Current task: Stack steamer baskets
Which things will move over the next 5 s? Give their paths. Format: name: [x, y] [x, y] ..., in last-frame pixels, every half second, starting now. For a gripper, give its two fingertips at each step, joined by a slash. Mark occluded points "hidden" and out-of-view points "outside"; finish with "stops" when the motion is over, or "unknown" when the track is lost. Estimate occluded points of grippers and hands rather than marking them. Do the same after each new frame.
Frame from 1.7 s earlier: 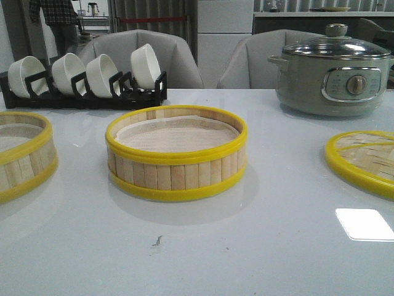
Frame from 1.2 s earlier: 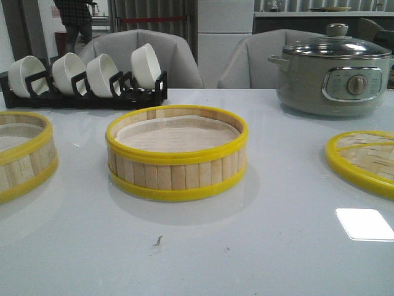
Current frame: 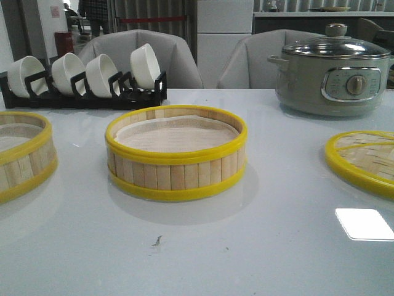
bamboo steamer basket with yellow rims: [18, 156] [18, 156] [18, 156] [18, 156] [18, 156] [18, 156] [18, 156] [52, 126] [92, 90] [135, 93] [171, 115]
left gripper: outside outside outside outside [26, 116]/[69, 117] [28, 136]/[71, 141] [21, 146]/[66, 153] [70, 112]/[106, 119] [131, 68]/[157, 77] [185, 75]/[206, 84] [225, 106]/[244, 115]

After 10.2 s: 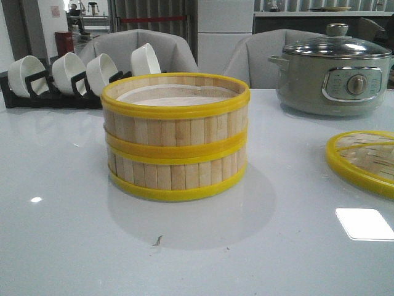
woven steamer lid with yellow rim: [369, 163] [369, 163] [369, 163] [369, 163] [369, 163] [369, 163] [370, 163] [321, 118] [258, 59] [201, 36] [172, 70]
right gripper: outside [393, 120]/[393, 121] [390, 131]/[393, 132] [389, 136]/[393, 138] [390, 139]/[393, 140] [390, 142]/[393, 143] [392, 142]/[393, 143] outside outside outside [168, 41]/[187, 41]

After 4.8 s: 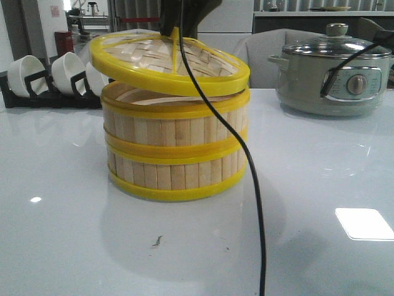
woven steamer lid with yellow rim: [170, 64] [177, 81] [177, 83] [177, 85] stops
right gripper: [166, 35]/[186, 36] [171, 52]/[190, 52] [170, 55]/[190, 54] [169, 57]/[189, 56] [167, 57]/[187, 56] [167, 57]/[187, 56] [164, 50]/[188, 49] outside outside outside outside

